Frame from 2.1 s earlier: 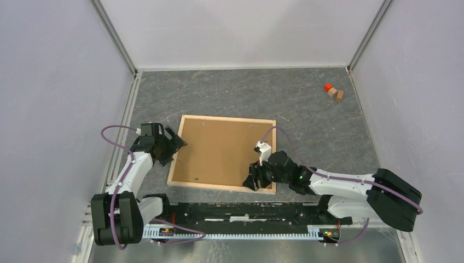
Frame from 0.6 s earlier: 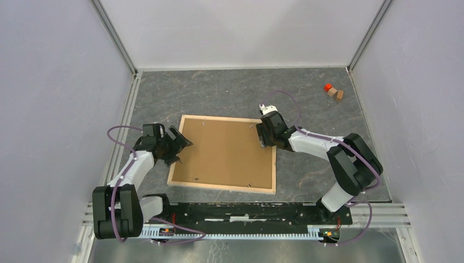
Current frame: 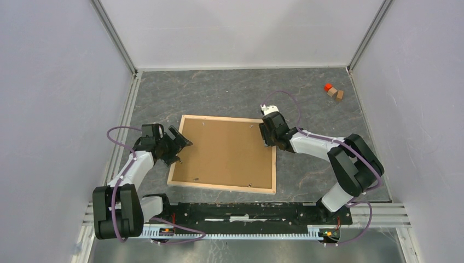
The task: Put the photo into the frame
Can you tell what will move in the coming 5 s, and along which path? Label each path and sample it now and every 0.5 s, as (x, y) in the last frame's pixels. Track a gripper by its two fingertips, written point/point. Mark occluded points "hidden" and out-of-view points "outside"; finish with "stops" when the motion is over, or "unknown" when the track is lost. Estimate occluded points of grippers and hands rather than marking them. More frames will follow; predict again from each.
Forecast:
robot's left gripper: (179, 157)/(190, 144) (179, 157)/(190, 144) (179, 157)/(190, 143) (179, 157)/(190, 143) (179, 157)/(191, 143) (179, 157)/(191, 143) (179, 157)/(190, 143) (178, 157)/(189, 143) (186, 168)/(203, 157) (206, 195)/(225, 186) (201, 184)/(219, 173)
robot's right gripper: (266, 139)/(276, 136) (266, 140)/(275, 137) (267, 140)/(276, 137) (268, 137)/(275, 136) (271, 137)/(275, 137) (272, 137)/(275, 138) (273, 139)/(275, 139) (266, 142)/(279, 142) (250, 127)/(266, 117) (250, 120)/(263, 114) (258, 133)/(271, 129)

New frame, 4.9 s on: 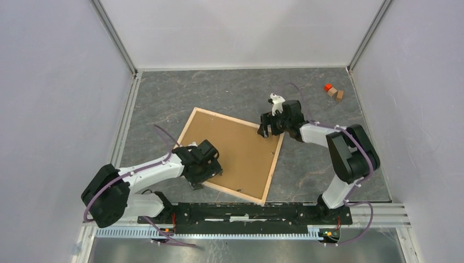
wooden picture frame with brown backing: (228, 153) (230, 150) (231, 146) (231, 146) (231, 146) (231, 146) (233, 148) (239, 150) (245, 151) stops
robot's left gripper: (202, 185)/(219, 173) (191, 160)/(207, 155) (192, 159)/(206, 156) (193, 159)/(206, 156) (193, 159)/(206, 156) (193, 159)/(206, 156) (193, 159)/(207, 156) (201, 153)/(208, 152) (206, 150)/(210, 150) stops
robot's right gripper: (258, 132)/(270, 127) (265, 153)/(278, 148) (268, 148)/(280, 143) (267, 143)/(275, 140) (268, 143)/(275, 141) (272, 142)/(275, 141) (267, 148)/(277, 146) (271, 160)/(283, 157) (267, 137)/(285, 134) (262, 116)/(277, 118) (266, 118)/(277, 120)

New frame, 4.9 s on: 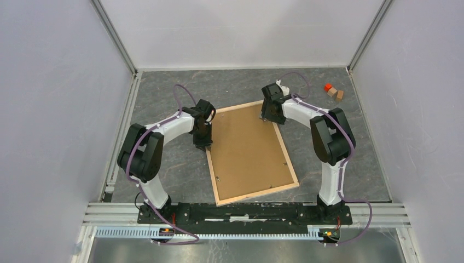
robot's left gripper: (207, 150)/(210, 150) (207, 150)/(210, 150) (207, 150)/(210, 150) (207, 150)/(210, 150) (207, 150)/(210, 150) (207, 150)/(210, 150) (207, 150)/(210, 150) (207, 150)/(210, 150) (208, 149)/(212, 149) (210, 118)/(225, 119) (203, 160)/(219, 161)
robot's right gripper: (265, 118)/(278, 122) (270, 118)/(276, 120) (271, 118)/(276, 118) (262, 113)/(274, 111) (265, 118)/(277, 116) (267, 120)/(276, 118) (272, 119)/(275, 118) (267, 126)/(280, 122) (271, 152)/(284, 146) (268, 161)/(282, 155) (265, 115)/(283, 108)

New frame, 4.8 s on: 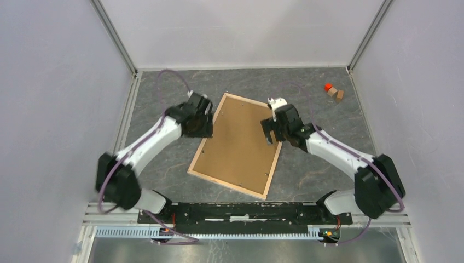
robot's left gripper: (195, 136)/(211, 137) (214, 184)/(234, 187) (218, 187)/(238, 183) (199, 171)/(213, 164) (194, 158)/(205, 154) (193, 157)/(202, 155) (193, 152)/(193, 152) stops
robot's right gripper: (269, 137)/(287, 129) (259, 93)/(276, 87) (262, 106)/(273, 104) (282, 137)/(294, 135) (280, 154)/(299, 150) (277, 127)/(295, 123) (276, 126)/(291, 122) (277, 124)/(289, 121) (278, 124)/(287, 122) stops

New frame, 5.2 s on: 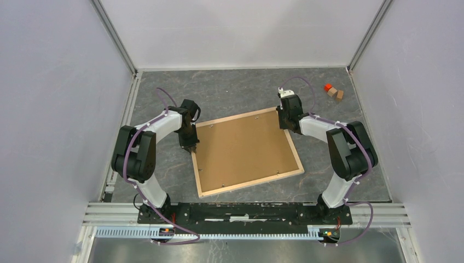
wooden picture frame with brown backing: (242, 150) (243, 153) (245, 157) (247, 158) (248, 157) (249, 156) (249, 156) (248, 151) (243, 138) (235, 134) (233, 134)
robot's left gripper: (194, 152)/(194, 152) (193, 153)/(193, 153) (198, 153)/(198, 153) (195, 152)/(202, 151) (199, 140)/(212, 139) (230, 173)/(248, 177) (248, 197)/(267, 199) (247, 187)/(266, 184) (219, 161)/(235, 153) (204, 145)/(215, 139) (194, 149)/(210, 140)
robot's right gripper: (282, 124)/(286, 123) (283, 126)/(285, 125) (290, 136)/(292, 136) (287, 138)/(293, 138) (270, 117)/(282, 113) (269, 118)/(282, 114) (272, 119)/(285, 115) (272, 118)/(284, 115) (275, 121)/(288, 119) (272, 144)/(283, 142) (275, 133)/(288, 131)

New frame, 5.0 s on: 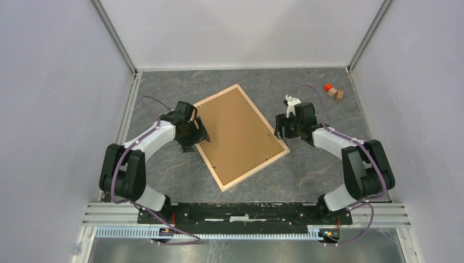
wooden picture frame with brown backing: (233, 134) (233, 134) (233, 134) (233, 134) (233, 134) (233, 134) (236, 135) (239, 137) (241, 137) (240, 139) (239, 142)
robot's left gripper: (194, 150)/(209, 141) (201, 154)/(206, 151) stops
robot's right gripper: (275, 133)/(288, 130) (277, 134)/(289, 131) (270, 134)/(282, 130) (268, 135)/(278, 131) (271, 132)/(275, 130) (273, 132)/(274, 131) (264, 139)/(278, 134) (265, 143)/(280, 137) (260, 117)/(277, 113) (251, 102)/(267, 99) (256, 108)/(270, 104)

